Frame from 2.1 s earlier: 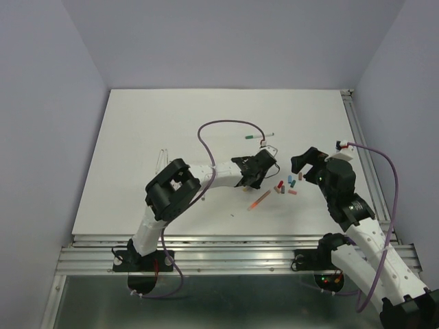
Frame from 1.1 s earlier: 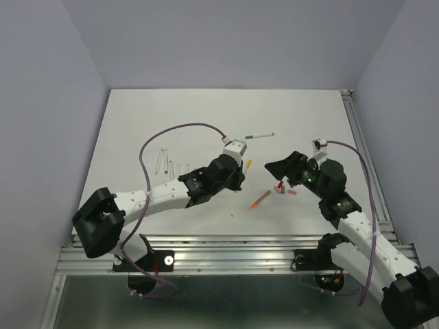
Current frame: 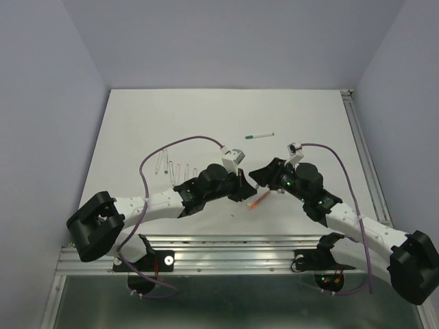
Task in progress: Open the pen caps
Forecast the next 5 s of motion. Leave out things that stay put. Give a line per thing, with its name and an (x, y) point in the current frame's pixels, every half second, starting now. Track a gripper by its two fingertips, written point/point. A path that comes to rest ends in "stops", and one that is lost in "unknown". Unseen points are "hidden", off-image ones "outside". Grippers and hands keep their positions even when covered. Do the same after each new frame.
white pen with yellow end: (255, 191) (256, 185) (260, 153) (262, 154) (256, 167) (249, 180) (231, 195) (217, 193) (205, 187) stops
robot's left gripper: (255, 190)/(255, 190) (254, 190)/(254, 190) (247, 221)/(247, 221) (240, 189)/(259, 196) (247, 173)/(260, 177) (255, 177)/(255, 177) (234, 205)/(235, 205) (214, 185)/(216, 185) (203, 184)/(214, 182) (204, 179)/(224, 177) (207, 172)/(229, 172)
robot's right gripper: (249, 172)/(255, 173) (253, 170)/(254, 170) (268, 124)/(270, 124) (263, 133)/(265, 133) (252, 159)/(253, 160) (251, 157)/(252, 157) (270, 131)/(271, 132) (283, 165)/(285, 166) (287, 173)/(290, 174) (283, 173)/(296, 179) (269, 160)/(289, 160)

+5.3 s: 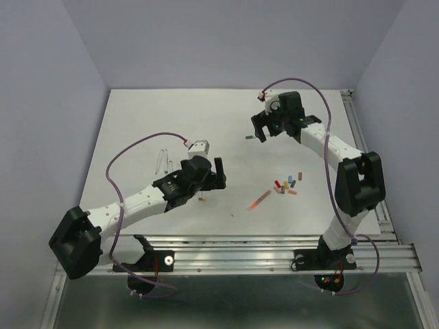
white pen with green end: (261, 136) (261, 136) (261, 136) (261, 136) (261, 136) (263, 135) (264, 137) (261, 147) (246, 165) (238, 172) (234, 172)
green pen cap: (249, 137) (249, 137) hidden hidden hidden hidden hidden hidden (241, 157) (239, 157) (236, 158)
robot's left gripper: (203, 178)/(225, 177) (202, 176)/(224, 176) (201, 176)/(223, 176) (200, 175)/(222, 176) (200, 175)/(221, 176) (198, 177)/(220, 177) (198, 177)/(220, 177) (200, 174)/(222, 175) (219, 172)/(238, 176) (233, 178)/(245, 181) (237, 176)/(244, 178)
robot's right gripper: (256, 135)/(272, 123) (248, 135)/(259, 121) (245, 145)/(252, 131) (246, 143)/(250, 135) (247, 142)/(250, 136) (252, 139)/(255, 133) (252, 139)/(253, 136) (252, 139)/(252, 139) (246, 145)/(247, 145) (244, 149)/(245, 149) (235, 156)/(236, 157)

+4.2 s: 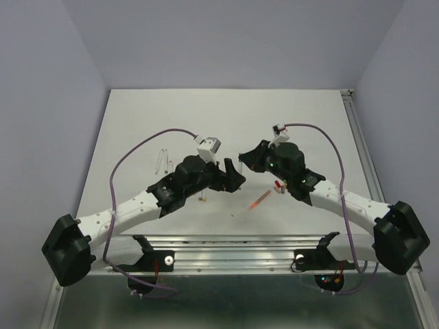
white pen with green end: (241, 171) (237, 172) (233, 172) (231, 183) (230, 210) (217, 183) (212, 188) stops
robot's left gripper: (226, 173)/(244, 178) (235, 177)/(246, 180) (238, 176)/(239, 176) (236, 187)/(238, 187) (236, 212)/(238, 212) (220, 184)/(222, 184) (209, 186)/(219, 186) (208, 181)/(227, 182) (202, 178)/(224, 178) (203, 181)/(224, 181) (201, 183)/(223, 184)
robot's right gripper: (242, 154)/(242, 154) (243, 149)/(244, 149) (235, 156)/(235, 157) (235, 153)/(236, 153) (262, 127)/(263, 128) (282, 171)/(282, 171) (285, 179)/(285, 180) (275, 174)/(294, 182) (265, 178)/(287, 186) (256, 191)/(277, 198) (247, 199)/(264, 203)

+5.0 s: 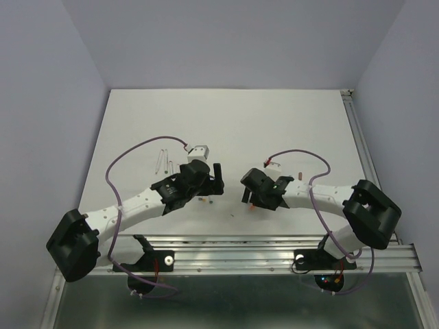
orange highlighter pen: (260, 199) hidden hidden hidden (227, 188) (224, 185) (211, 172) (191, 147) (203, 161) (209, 164) (211, 167)
translucent orange cap: (252, 206) hidden hidden hidden (230, 199) (226, 196) (215, 182) (198, 157) (209, 173) (213, 175) (216, 178)
robot's left gripper: (201, 183)/(223, 184) (200, 182)/(222, 182) (199, 182)/(221, 182) (207, 179)/(228, 179) (219, 181)/(236, 181) (229, 179)/(230, 179) (216, 178)/(218, 178) (188, 138)/(190, 137) (208, 155)/(210, 154) (211, 157)/(213, 156) (212, 157)/(214, 157)
robot's right gripper: (247, 199)/(264, 203) (247, 204)/(258, 207) (254, 206)/(256, 206) (240, 205)/(242, 205) (228, 198)/(229, 197) (224, 197)/(225, 196) (217, 208)/(218, 207) (217, 235)/(217, 235) (205, 201)/(223, 191) (203, 181)/(214, 175) (207, 181)/(209, 180)

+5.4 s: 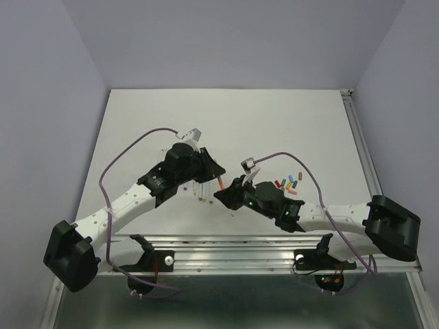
orange highlighter pen: (219, 177) (183, 138) (188, 143) (205, 164) (207, 168) (207, 168) (197, 156) (180, 135) (200, 158) (218, 179) (222, 186)
translucent orange cap: (222, 188) (190, 147) (195, 153) (210, 175) (211, 178) hidden hidden (217, 228) hidden hidden hidden
robot's left gripper: (220, 168)/(222, 167) (182, 130)/(184, 129) (189, 139)/(191, 138) (208, 157)/(210, 156) (211, 160)/(213, 160) (211, 161)/(213, 160) (210, 158)/(212, 157) (178, 129)/(180, 128) (198, 150)/(200, 150) (220, 175)/(222, 175) (222, 181)/(225, 181)
robot's right gripper: (214, 197)/(215, 196) (221, 232)/(221, 232) (226, 221)/(226, 221) (205, 201)/(221, 193) (201, 188)/(215, 181) (202, 181)/(210, 177) (206, 181)/(207, 181) (211, 235)/(212, 234) (240, 197)/(242, 196) (265, 193)/(268, 193) (268, 193)/(274, 193)

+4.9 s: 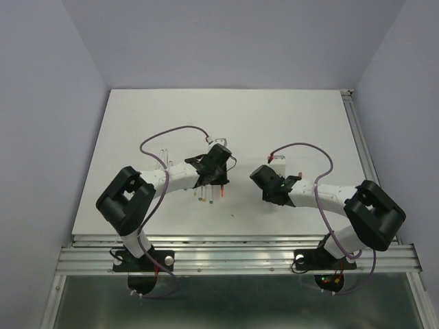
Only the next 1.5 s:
robot's left gripper: (223, 180)/(226, 180) (220, 181)/(225, 181) (214, 178)/(225, 178) (164, 144)/(186, 134)
robot's right gripper: (269, 193)/(274, 193) (263, 189)/(280, 190) (261, 175)/(284, 178) (276, 169)/(299, 177)

